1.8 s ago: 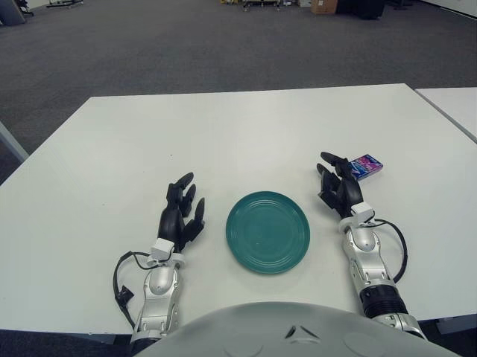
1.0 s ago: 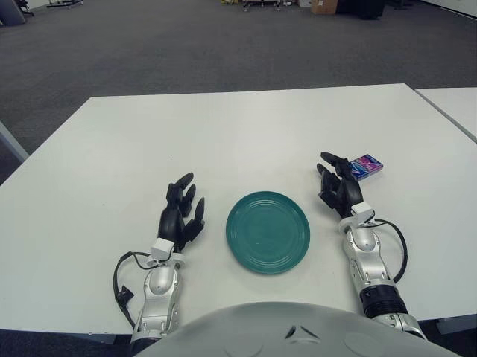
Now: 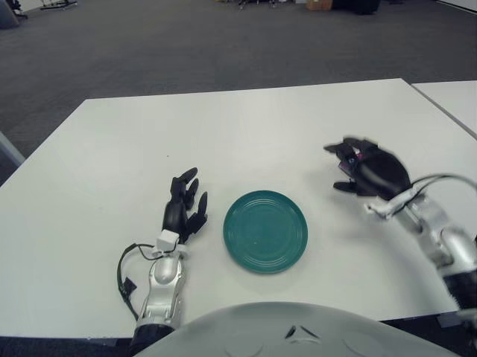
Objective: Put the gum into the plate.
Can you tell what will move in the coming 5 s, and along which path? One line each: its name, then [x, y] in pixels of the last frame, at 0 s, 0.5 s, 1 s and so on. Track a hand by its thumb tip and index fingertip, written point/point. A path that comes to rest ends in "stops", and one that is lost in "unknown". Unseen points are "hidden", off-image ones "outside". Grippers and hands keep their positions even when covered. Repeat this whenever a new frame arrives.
blue and pink gum pack: [359, 164] [359, 164] [359, 164] [359, 164] [359, 164] [359, 164] [359, 164] [360, 163] [361, 163] [361, 163] [361, 149]
left robot hand: [206, 193]/[197, 168] [207, 189]/[199, 165] [209, 188]/[200, 164] [209, 189]/[200, 164] [209, 188]/[200, 164] [208, 188]/[200, 165] [206, 189]/[200, 165] [202, 189]/[196, 164] [200, 188]/[194, 164] stops
right robot hand: [334, 185]/[324, 148] [356, 181]/[335, 141] [360, 173]/[341, 135] [358, 174]/[342, 139] [349, 176]/[335, 147] [342, 178]/[330, 152] [340, 177]/[332, 156] [341, 172]/[338, 161] [341, 170]/[341, 163] [340, 170]/[341, 164] [340, 158]/[340, 151]

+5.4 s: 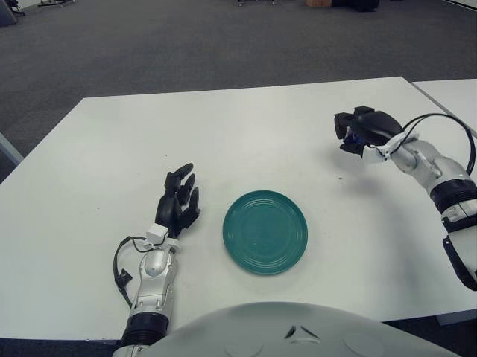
blue and pink gum pack: [361, 135] [352, 131] [334, 135] [310, 145] [284, 163] [268, 178] [263, 190] [259, 203] [256, 217] [254, 224] [255, 226]
right robot hand: [340, 147]/[340, 138] [331, 143]/[330, 135] [314, 149]/[313, 141] [293, 162]/[289, 153] [271, 180]/[265, 173] [261, 196]/[250, 189] [259, 207]/[246, 200] [258, 215]/[240, 202] [256, 221]/[228, 200] [258, 211]/[230, 184] [263, 189]/[239, 159]

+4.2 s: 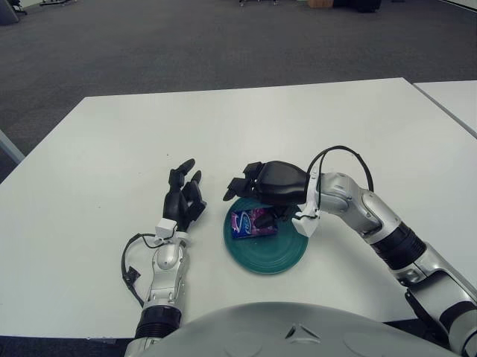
left robot hand: [195, 181]/[195, 159] [198, 182]/[197, 159] [201, 182]/[200, 160] [203, 183]/[203, 160] [204, 185]/[205, 162] [205, 189]/[206, 165] [202, 193]/[203, 168] [198, 195]/[200, 171] [195, 197]/[198, 173] [191, 197]/[194, 173] [190, 197]/[193, 173]
right robot hand: [255, 224]/[224, 199] [260, 202]/[233, 174] [266, 181]/[243, 148] [279, 164]/[262, 130] [327, 163]/[315, 140] [353, 173]/[346, 156] [351, 172]/[344, 155] [348, 172]/[342, 155] [345, 173]/[340, 155] [342, 173]/[338, 156] [340, 174]/[336, 156]

